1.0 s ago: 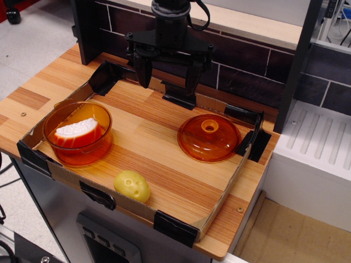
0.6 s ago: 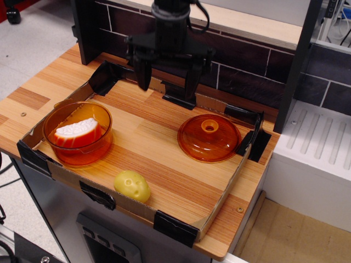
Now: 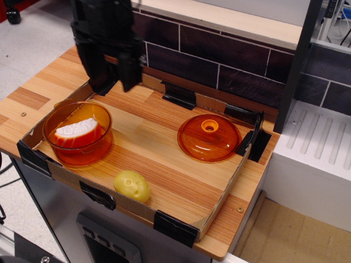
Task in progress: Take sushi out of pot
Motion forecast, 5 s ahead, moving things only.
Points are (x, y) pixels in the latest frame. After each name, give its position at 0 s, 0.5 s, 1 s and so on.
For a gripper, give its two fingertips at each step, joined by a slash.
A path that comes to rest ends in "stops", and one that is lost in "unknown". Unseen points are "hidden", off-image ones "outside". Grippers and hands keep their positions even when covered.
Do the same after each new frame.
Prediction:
salmon sushi toy: (78, 133) (78, 133) (78, 133) (78, 133) (77, 132) (76, 132) (75, 107) (73, 75) (128, 79) (146, 103) (150, 111)
black robot gripper: (93, 78)/(127, 90) (64, 81)/(87, 99) (60, 101)/(82, 120) (58, 118)/(79, 138) (62, 123)/(82, 143) (65, 126)/(82, 144) (65, 100)/(82, 115) (64, 67)/(82, 80) (116, 76)/(138, 85) (136, 101)/(157, 110) (138, 106)/(163, 118)

